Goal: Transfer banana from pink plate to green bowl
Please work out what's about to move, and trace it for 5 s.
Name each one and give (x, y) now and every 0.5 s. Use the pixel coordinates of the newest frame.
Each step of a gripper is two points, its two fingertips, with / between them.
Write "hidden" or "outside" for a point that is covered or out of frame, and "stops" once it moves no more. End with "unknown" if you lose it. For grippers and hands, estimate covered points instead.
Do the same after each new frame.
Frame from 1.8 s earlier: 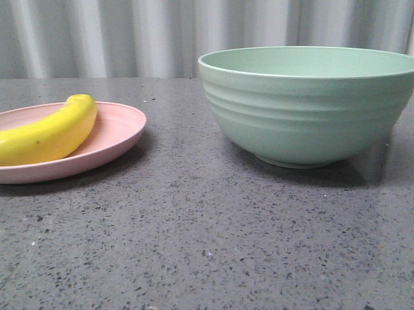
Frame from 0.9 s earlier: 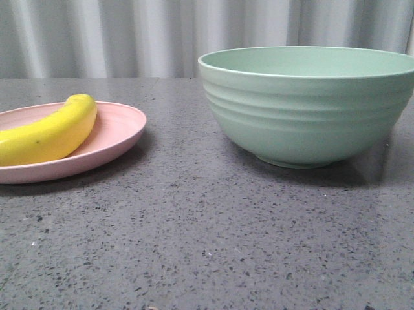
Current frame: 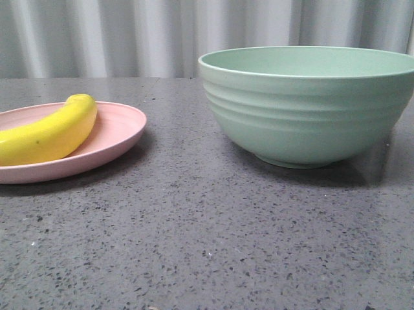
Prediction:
yellow banana: (38, 137) (38, 137) (38, 137) (38, 137) (38, 137) (38, 137) (38, 137) (38, 137) (38, 137) (35, 136) (45, 92)
black robot gripper: outside outside outside outside outside outside outside (46, 123)/(8, 115) (57, 153)/(15, 139) (56, 158)/(22, 143) (72, 116)/(41, 102)

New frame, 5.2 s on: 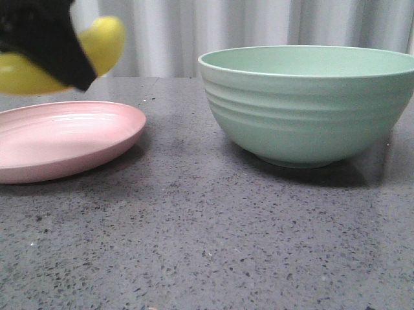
yellow banana: (52, 63) (122, 27) (138, 34) (154, 41) (170, 48) (233, 50) (297, 51) (298, 83) stops
black robot gripper: (84, 88)/(52, 76) (175, 52)/(140, 39) outside outside outside outside outside outside outside outside outside

